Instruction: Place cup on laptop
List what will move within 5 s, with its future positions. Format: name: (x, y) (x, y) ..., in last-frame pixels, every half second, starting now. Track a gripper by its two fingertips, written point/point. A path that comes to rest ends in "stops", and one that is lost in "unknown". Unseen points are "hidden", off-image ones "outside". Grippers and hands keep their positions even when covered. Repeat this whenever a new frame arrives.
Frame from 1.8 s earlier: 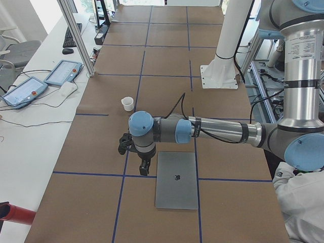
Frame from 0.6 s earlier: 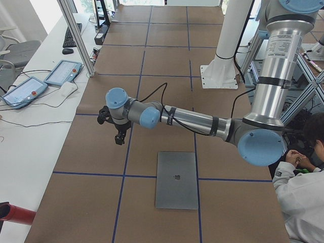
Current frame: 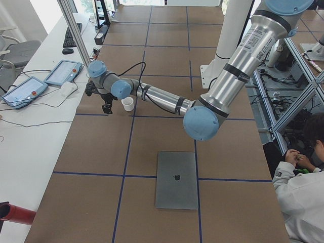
white cup: (128, 104) (128, 104) (128, 104) (128, 104) (128, 103) (134, 109) (142, 117) (158, 142) (167, 156) (176, 171) (177, 171)
black robot gripper: (105, 112)/(109, 114) (108, 105)/(112, 107) (110, 98)/(114, 100) (114, 101)/(117, 102) (118, 103)/(120, 104) (124, 109)/(126, 111) (132, 117)/(134, 118) (146, 144)/(148, 145) (155, 160)/(158, 161) (164, 177)/(167, 177) (159, 186)/(162, 186)

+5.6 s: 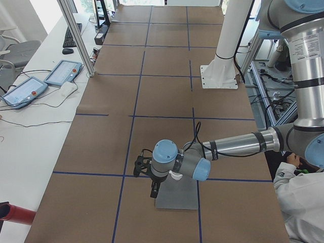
black robot gripper: (152, 197)/(155, 198) (151, 195)/(155, 196) (150, 193)/(154, 194) (150, 191)/(154, 192) (149, 192)/(153, 193) (148, 193)/(152, 193) (147, 193)/(151, 193) (146, 191)/(150, 192) (145, 190)/(149, 190) (145, 186)/(149, 187) (144, 183)/(148, 184)

